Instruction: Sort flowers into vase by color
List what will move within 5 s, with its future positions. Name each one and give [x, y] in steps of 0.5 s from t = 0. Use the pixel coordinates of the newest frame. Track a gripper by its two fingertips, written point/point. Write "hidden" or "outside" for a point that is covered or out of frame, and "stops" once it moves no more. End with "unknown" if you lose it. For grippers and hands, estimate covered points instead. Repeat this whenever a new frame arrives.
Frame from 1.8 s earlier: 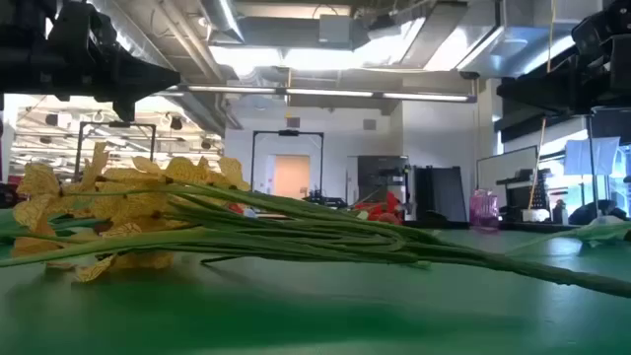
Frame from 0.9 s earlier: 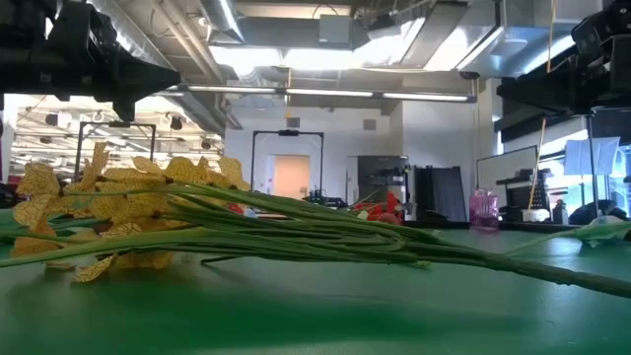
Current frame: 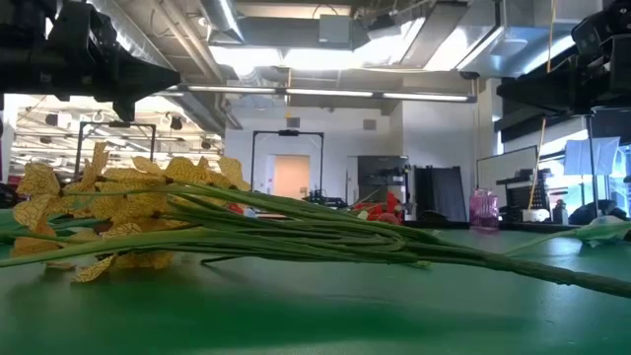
robot's right gripper: [502, 98]/[502, 98] [502, 98]/[502, 98] [502, 98]/[502, 98] [502, 97]/[502, 97] [512, 45]/[512, 45] outside [423, 33]/[423, 33] [383, 90]/[383, 105] [325, 161]/[336, 173] [298, 187]/[310, 198] [292, 225]/[306, 231]

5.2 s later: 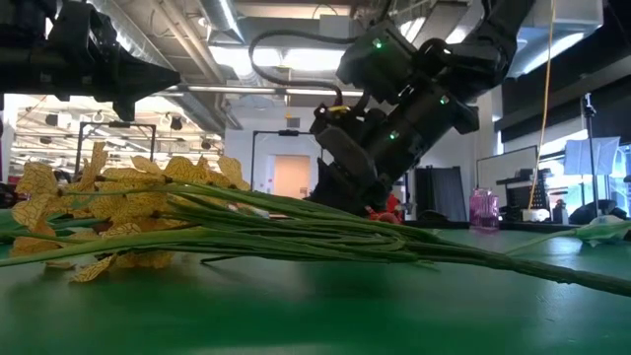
white tulip with green stem: [304, 229] [306, 229] [313, 217] [341, 161] [384, 76] [417, 57] [444, 83] [464, 104] [456, 106] [449, 124] [448, 126]
white tulip with green stem: [586, 234] [586, 234] [567, 232] [560, 231] stops
robot's right gripper: [295, 235]/[308, 240] [299, 237]/[306, 240] [304, 237]/[305, 237] [290, 148]/[290, 148] [347, 53]/[347, 53] [448, 56]/[448, 56] [467, 91]/[467, 91] [468, 115]/[468, 115] [454, 115]/[454, 115] [450, 129]/[450, 129] [450, 131]/[450, 131]

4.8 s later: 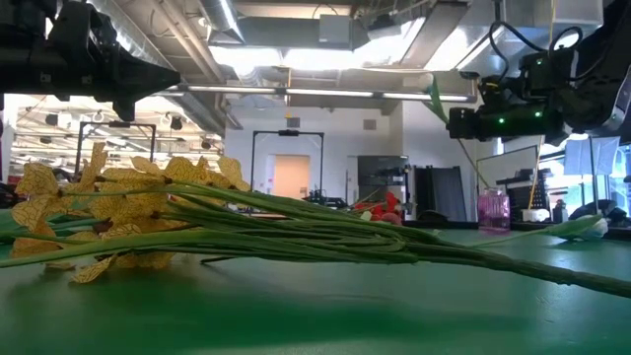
white tulip with green stem: [449, 125] [448, 126] [452, 161] [457, 170] [460, 170] [460, 169] [460, 170] [460, 170] [460, 170] [455, 165] [457, 156]
pink glass vase: [494, 211] [494, 211] [494, 211] [494, 211] [494, 211] [494, 211] [494, 211] [494, 211] [494, 211] [498, 211] [508, 211]
robot's right gripper: [450, 130]/[450, 130] [450, 133]/[450, 133] [446, 132]/[451, 133] [446, 130]/[451, 131] [456, 114]/[461, 115] [458, 104]/[464, 105] [450, 135]/[472, 136] [446, 156]/[467, 159] [446, 168]/[460, 170] [448, 166]/[454, 166] [452, 154]/[453, 154]

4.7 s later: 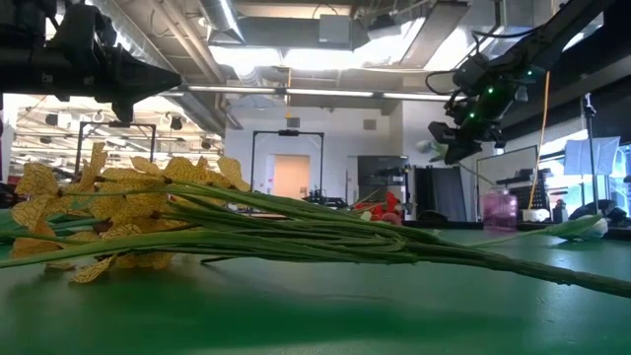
white tulip with green stem: [451, 162] [460, 152] [470, 143] [480, 133] [474, 131] [465, 132] [457, 131] [452, 134] [454, 140] [457, 140] [460, 142]
pink glass vase: [500, 211] [513, 211] [526, 211] [539, 211] [525, 211] [516, 211] [500, 212] [490, 211] [495, 212] stops
robot's right gripper: [450, 165]/[451, 165] [457, 146]/[458, 147] [473, 121]/[473, 121] [472, 130]/[472, 130] [469, 122]/[470, 122] [459, 128]/[460, 129] [450, 129]/[450, 130] [444, 129]/[444, 129] [447, 146]/[449, 147] [447, 150]/[458, 152] [463, 124]/[481, 128]

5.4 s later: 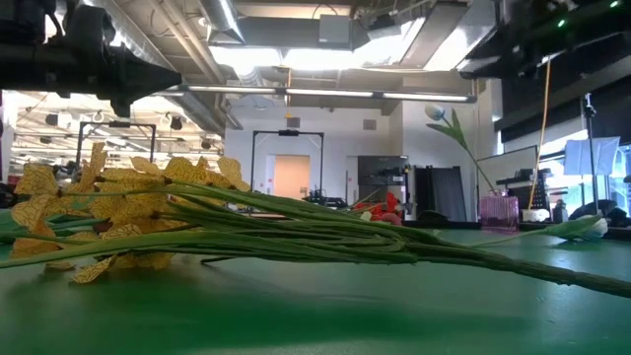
red flower with green stem: [361, 212] [361, 212] [361, 212] [361, 212] [361, 212] [361, 212] [361, 212] [361, 212] [361, 212] [360, 160] [358, 72]
robot's left gripper: [182, 80]/[182, 80] [198, 65]/[198, 65] [249, 69]/[250, 68] [225, 115]/[234, 111] [224, 115]/[234, 111] [228, 146]/[237, 141] [279, 177]/[287, 175] [300, 210]/[308, 209] [284, 231]/[292, 233] [284, 220]/[285, 220] [309, 82]/[309, 82]
robot's right gripper: [470, 59]/[477, 75] [482, 26]/[482, 50] outside outside/[489, 17] [428, 15]/[432, 32] [422, 1]/[423, 20] [411, 16]/[415, 33] [408, 4]/[411, 25] [407, 3]/[411, 25] [408, 1]/[410, 24] outside

